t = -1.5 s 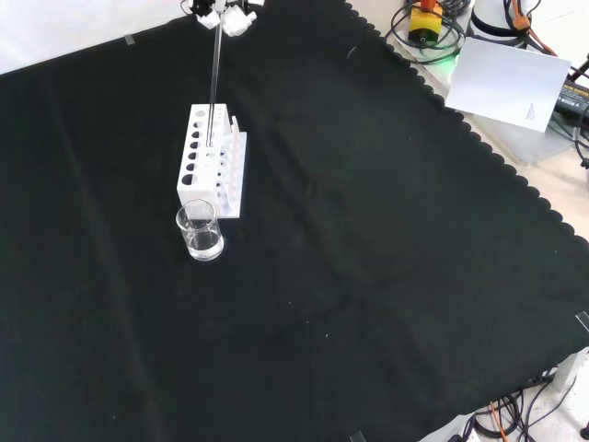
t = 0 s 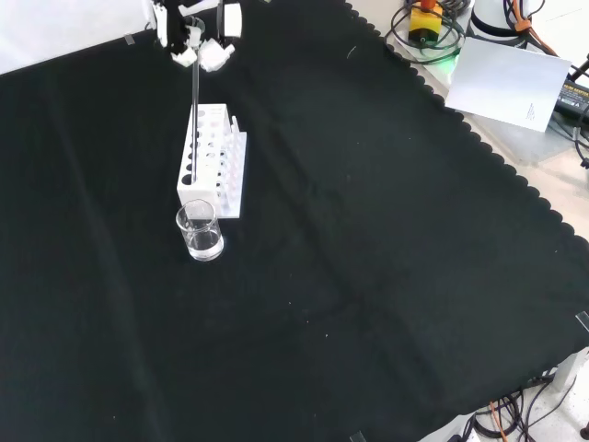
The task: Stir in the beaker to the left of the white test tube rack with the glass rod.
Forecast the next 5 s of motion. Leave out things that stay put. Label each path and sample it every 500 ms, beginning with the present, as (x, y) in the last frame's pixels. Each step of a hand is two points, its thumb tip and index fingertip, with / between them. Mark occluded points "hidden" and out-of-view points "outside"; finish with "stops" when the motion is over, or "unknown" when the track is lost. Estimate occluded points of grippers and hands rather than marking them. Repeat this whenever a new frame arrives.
glass rod: (195, 114) (195, 139) (194, 156) (192, 172) (198, 177) (210, 182) (195, 193) (177, 183) (194, 175) (196, 184) (183, 190)
robot hand: (203, 59)/(190, 58) (202, 85)/(189, 86) (199, 103)/(186, 106) (195, 123)/(182, 128) (200, 130)/(188, 136) (215, 135)/(203, 142) (198, 145)/(186, 151) (172, 136)/(159, 142) (194, 127)/(181, 133) (200, 136)/(187, 142) (182, 145)/(169, 150)

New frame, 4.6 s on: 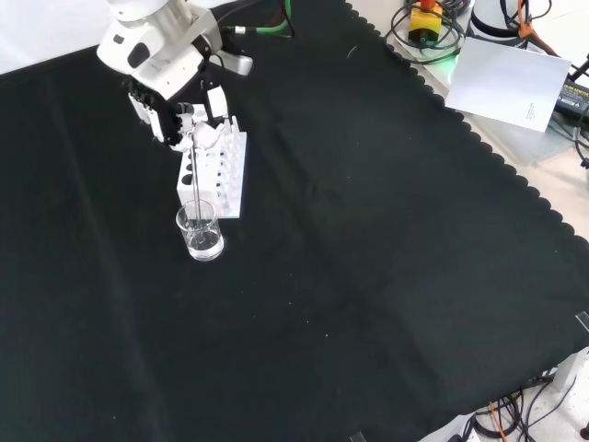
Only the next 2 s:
glass rod: (196, 187) (179, 191) (185, 179) (206, 180) (200, 190)
robot hand: (200, 138)/(187, 145) (178, 146)/(165, 152) (185, 132)/(172, 138) (210, 133)/(197, 139) (204, 139)/(191, 146)

